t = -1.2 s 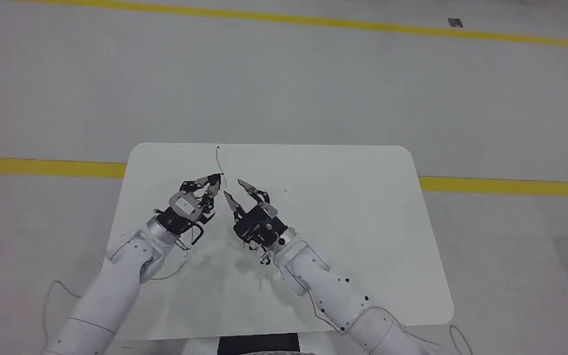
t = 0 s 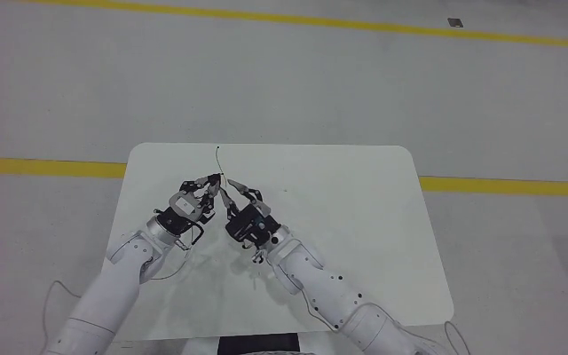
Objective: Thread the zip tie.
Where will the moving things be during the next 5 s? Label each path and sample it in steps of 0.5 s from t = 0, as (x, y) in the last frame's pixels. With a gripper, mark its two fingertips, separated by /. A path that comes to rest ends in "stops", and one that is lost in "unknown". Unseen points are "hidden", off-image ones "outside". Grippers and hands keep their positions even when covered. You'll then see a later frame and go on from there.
thin black zip tie: (220, 166) (220, 166) (220, 166) (220, 169) (225, 172) (231, 175) (234, 176) (237, 176) stops
right gripper: (219, 187)/(228, 179) (222, 184)/(226, 179) (226, 181)/(228, 179) (232, 178)/(234, 177) (238, 178)/(240, 177) (244, 178)/(246, 177) (248, 177)/(250, 177) (250, 178)/(252, 177) (254, 179)/(256, 178) (262, 178)/(269, 176) (274, 176)/(294, 171)

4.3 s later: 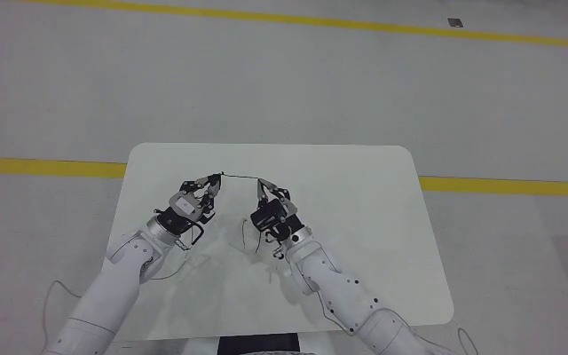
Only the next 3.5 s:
small black zip tie head: (222, 174) (221, 172) (220, 171) (219, 170) (225, 166) (229, 163) stops
left gripper: (219, 174)/(221, 176) (218, 172)/(220, 174) (217, 171)/(219, 173) (217, 170)/(218, 171) (221, 165)/(223, 167) (225, 162)/(227, 163) stops
right gripper: (257, 179)/(259, 178) (269, 177)/(284, 173) (280, 175)/(308, 168) (292, 172)/(333, 162) (316, 161)/(336, 159) (334, 152)/(337, 157) stops

